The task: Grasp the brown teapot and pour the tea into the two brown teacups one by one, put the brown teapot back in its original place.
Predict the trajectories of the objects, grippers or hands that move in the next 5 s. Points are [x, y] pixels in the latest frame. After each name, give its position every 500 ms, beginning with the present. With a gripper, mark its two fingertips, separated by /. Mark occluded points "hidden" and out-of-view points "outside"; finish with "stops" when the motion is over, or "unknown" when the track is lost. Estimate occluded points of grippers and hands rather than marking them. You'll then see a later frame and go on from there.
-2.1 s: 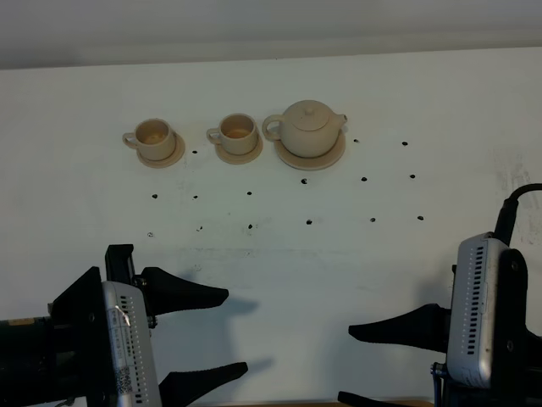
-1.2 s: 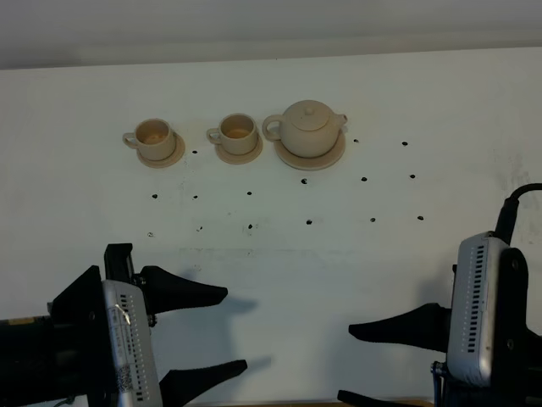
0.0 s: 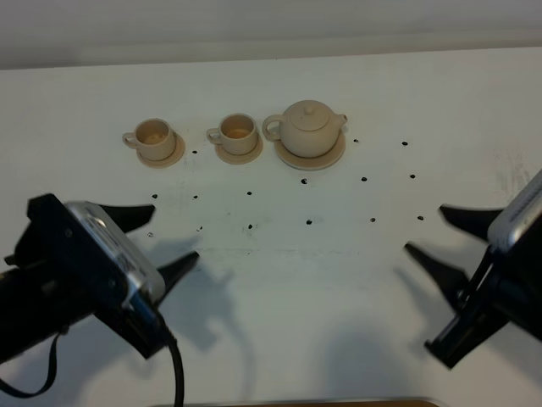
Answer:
left gripper: [155, 208]/[198, 254] [88, 181]/[142, 212] [60, 179]/[116, 208] [31, 177]/[90, 203] outside outside outside outside outside outside outside
right gripper: [440, 209]/[406, 246] [464, 192]/[426, 225] outside outside outside [540, 110]/[526, 117] [519, 121]/[489, 128] [507, 124]/[473, 132] [498, 125]/[464, 135] [484, 129]/[451, 140] [484, 129]/[451, 140]

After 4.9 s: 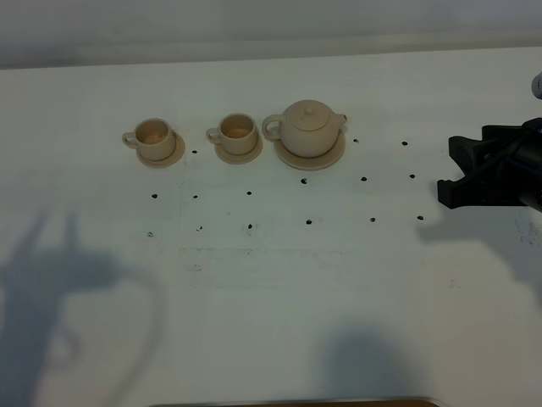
right gripper: [484, 129]/[451, 140] [484, 129]/[451, 140] [484, 129]/[451, 140] [484, 129]/[451, 140] [473, 129]/[440, 141] [461, 130]/[428, 142] [455, 130]/[424, 143] [455, 129]/[424, 141] [459, 125]/[428, 136] [445, 86]/[413, 99] [423, 70]/[393, 83]

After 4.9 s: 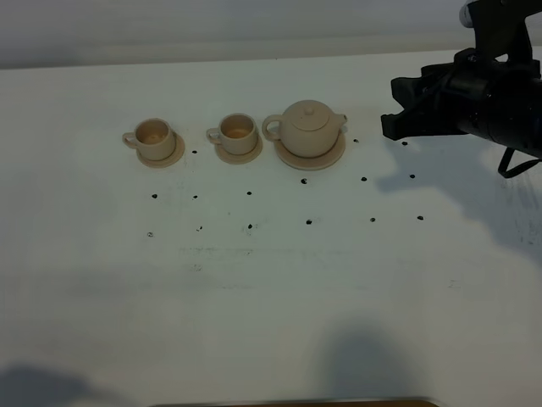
right gripper: [424, 69]/[394, 81] [418, 75]/[388, 88] [398, 61]/[370, 74] [391, 54]/[365, 66] [371, 47]/[350, 59] [357, 42]/[340, 56] [356, 40]/[341, 54] [325, 35]/[310, 50] [287, 42]/[272, 57] [271, 53]/[257, 69] [263, 60]/[251, 76]

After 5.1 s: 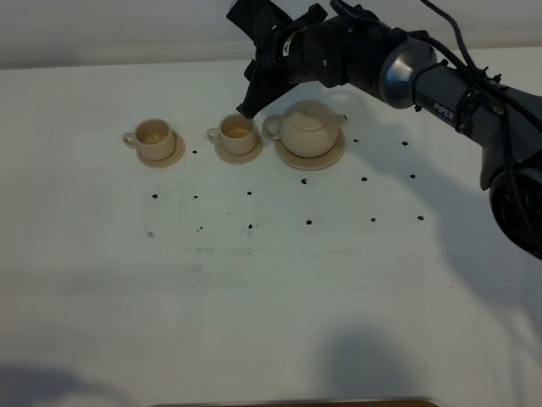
right gripper: [262, 61]/[250, 77] [264, 75]/[253, 91] [267, 89]/[256, 105] [268, 99]/[257, 115] [268, 107]/[257, 124] [268, 112]/[258, 129] [264, 103]/[254, 120] [256, 105]/[246, 122] [253, 116]/[244, 134] [253, 122]/[245, 141] [260, 129]/[254, 148]

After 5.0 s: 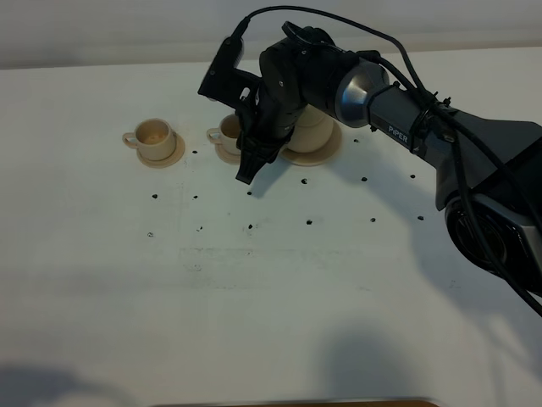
right gripper: [260, 129]/[254, 148] [261, 131]/[255, 150] [252, 120]/[242, 139] [259, 134]/[254, 153] [266, 138]/[262, 157] [270, 136]/[266, 154] [275, 139]/[273, 158] [283, 142]/[281, 161] [286, 141]/[285, 160] [292, 141]/[291, 160] [291, 142]/[285, 160]

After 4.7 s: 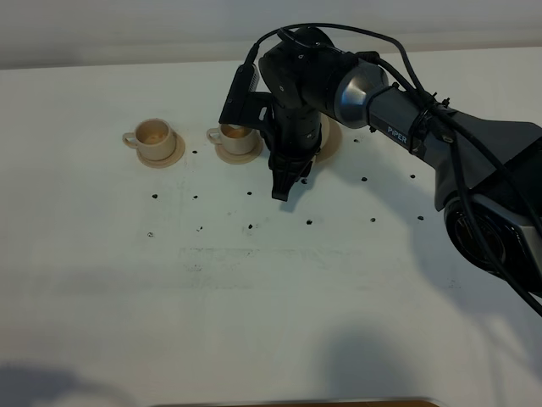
right gripper: [295, 142]/[294, 160] [288, 142]/[280, 160] [282, 142]/[266, 159] [302, 131]/[281, 145] [329, 129]/[305, 139] [334, 134]/[310, 145] [332, 134]/[309, 144] [331, 140]/[308, 150] [329, 145]/[306, 155] [324, 147]/[308, 155] [321, 149]/[310, 154]

